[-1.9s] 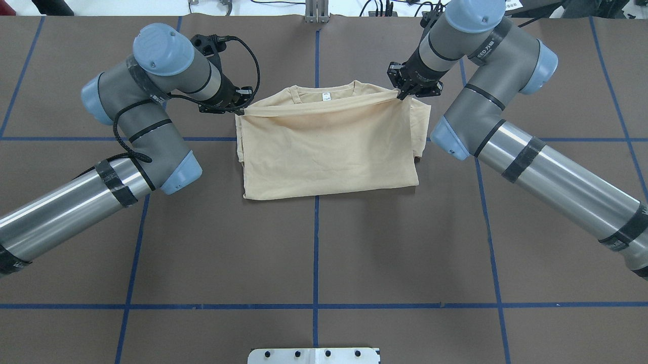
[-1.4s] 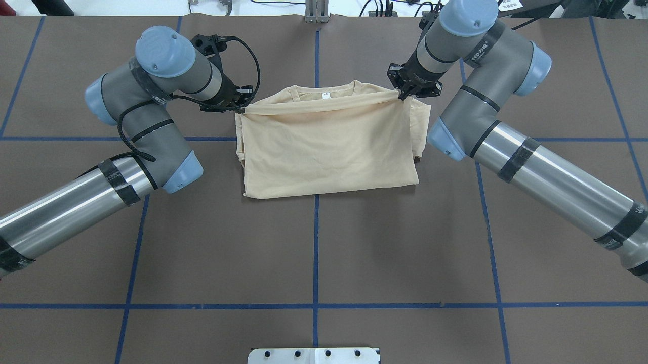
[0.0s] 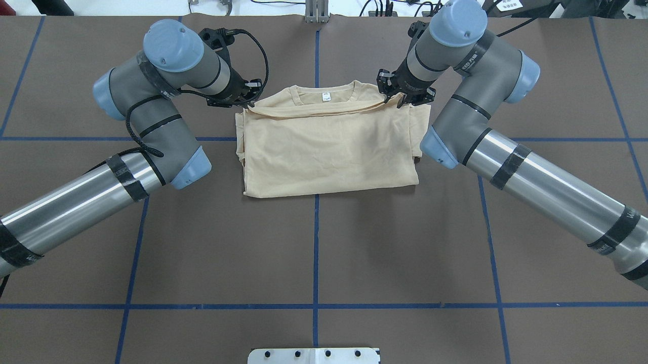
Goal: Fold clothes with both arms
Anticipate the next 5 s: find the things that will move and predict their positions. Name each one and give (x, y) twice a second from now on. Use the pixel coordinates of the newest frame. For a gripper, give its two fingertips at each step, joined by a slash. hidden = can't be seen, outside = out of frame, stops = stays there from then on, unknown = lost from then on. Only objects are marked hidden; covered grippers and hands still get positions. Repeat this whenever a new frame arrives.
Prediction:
beige T-shirt: (331, 141) (331, 141) (331, 141) (331, 141) (331, 141) (331, 141) (331, 141) (331, 141) (332, 143) (342, 159) (367, 196)
robot's left gripper: (244, 105)/(254, 103) (221, 103)/(254, 94) (217, 102)/(251, 93) (214, 101)/(248, 92) stops
robot's right gripper: (382, 99)/(401, 106) (381, 107)/(414, 118) (396, 155)/(430, 166) (391, 178)/(424, 188) (392, 174)/(423, 183) (393, 173)/(422, 182) (394, 174)/(421, 183) (399, 177)/(413, 182) (405, 181)/(406, 181) (413, 193)/(415, 194) (439, 238)/(440, 239)

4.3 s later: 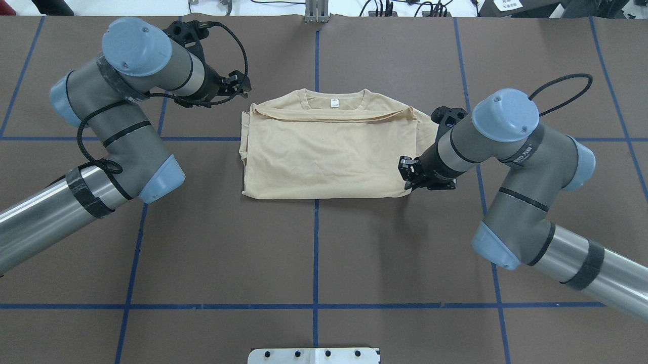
beige T-shirt: (334, 148) (359, 184) (384, 221) (397, 244) (401, 254) stops
robot's left gripper: (210, 104)/(244, 95) (211, 103)/(244, 94) (211, 103)/(244, 95) (209, 104)/(242, 95) (212, 107)/(245, 99) (225, 154)/(259, 144) (265, 230)/(297, 215) (273, 267)/(305, 252) (274, 267)/(304, 253) (277, 258)/(306, 245) (279, 253)/(308, 240)
robot's right gripper: (407, 186)/(408, 187) (432, 219)/(434, 219) (451, 287)/(453, 288) (459, 324)/(461, 325) (430, 304)/(456, 314) (421, 219)/(460, 238) (431, 178)/(469, 200) (428, 174)/(466, 195) stops

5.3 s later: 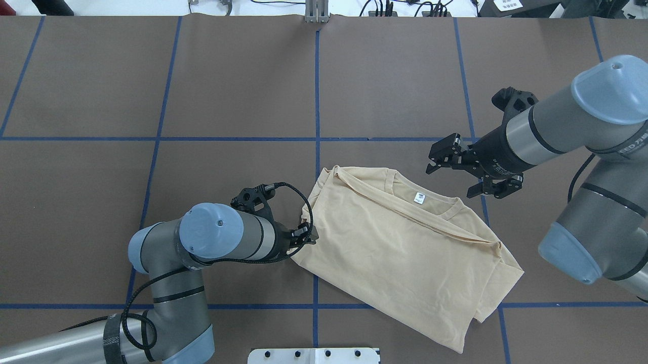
beige T-shirt: (401, 254) (401, 254) (401, 254) (401, 254) (401, 254) (400, 252) (386, 240) (372, 225) (352, 204) (338, 189) (336, 186)
robot's left gripper: (285, 251)/(313, 240) (287, 252)/(312, 241) (289, 252)/(312, 242) (292, 251)/(311, 243) (302, 249)/(304, 248) (299, 240)/(299, 240) (280, 201)/(281, 201) (283, 165)/(284, 164) (278, 129)/(279, 129) (279, 104)/(280, 104) (283, 94)/(284, 94)

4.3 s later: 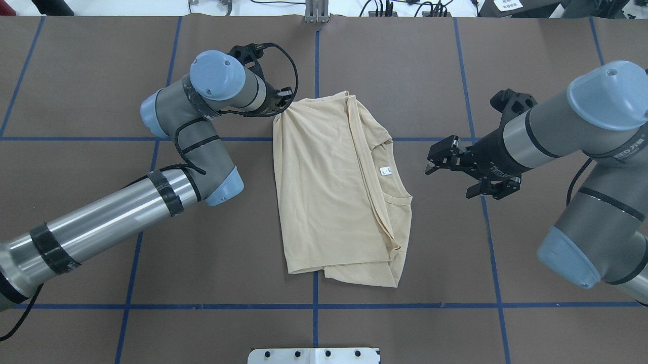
robot's left gripper: (279, 111)/(279, 111) (283, 96)/(283, 96) (268, 91)/(287, 85) (218, 105)/(249, 96) (179, 119)/(213, 113) (175, 121)/(210, 116) (177, 121)/(212, 115) (180, 121)/(215, 115) (185, 121)/(219, 115) stops
robot's right gripper: (428, 172)/(465, 193) (429, 173)/(466, 194) (410, 177)/(447, 195) (372, 195)/(413, 203) (363, 222)/(402, 214) (370, 231)/(406, 220) (373, 236)/(409, 224) (380, 238)/(416, 226) (391, 237)/(426, 224) (393, 222)/(429, 210) (368, 185)/(404, 175)

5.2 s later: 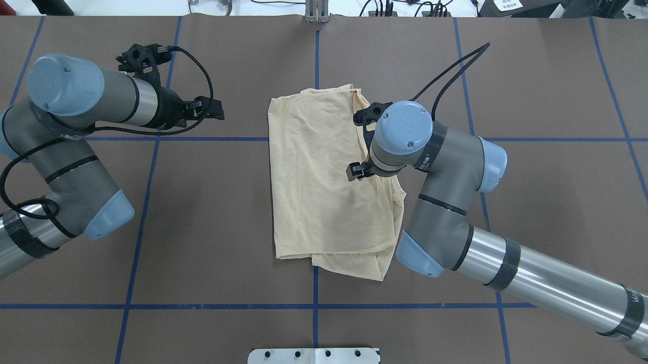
robot's left gripper: (187, 122)/(221, 116) (190, 122)/(224, 115) (192, 122)/(227, 116) (194, 123)/(229, 116) (215, 153)/(249, 145) (258, 215)/(290, 197) (271, 243)/(301, 225) (271, 250)/(302, 233) (274, 255)/(304, 239) (276, 256)/(305, 240) (288, 253)/(302, 246)
robot's right gripper: (360, 177)/(395, 167) (365, 160)/(398, 149) (376, 155)/(408, 144) (388, 144)/(421, 134) (387, 140)/(421, 132) (393, 143)/(429, 138) (403, 152)/(439, 150) stops

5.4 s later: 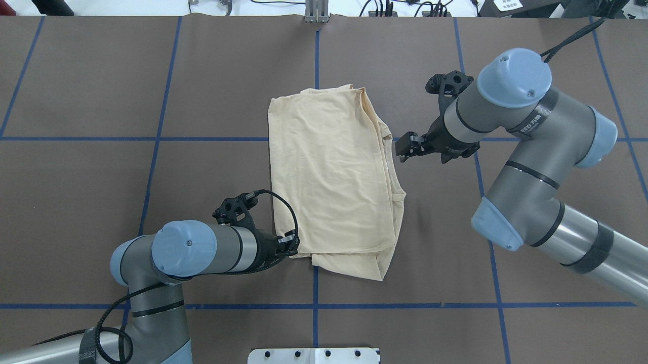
robot's right gripper: (403, 158)/(441, 159) (371, 189)/(409, 194) (355, 215)/(392, 229) (357, 229)/(393, 248) (359, 247)/(395, 266) (361, 244)/(396, 262) (361, 239)/(395, 258) (361, 240)/(396, 259) (363, 241)/(394, 259) (366, 245)/(393, 259) (369, 247)/(389, 258)

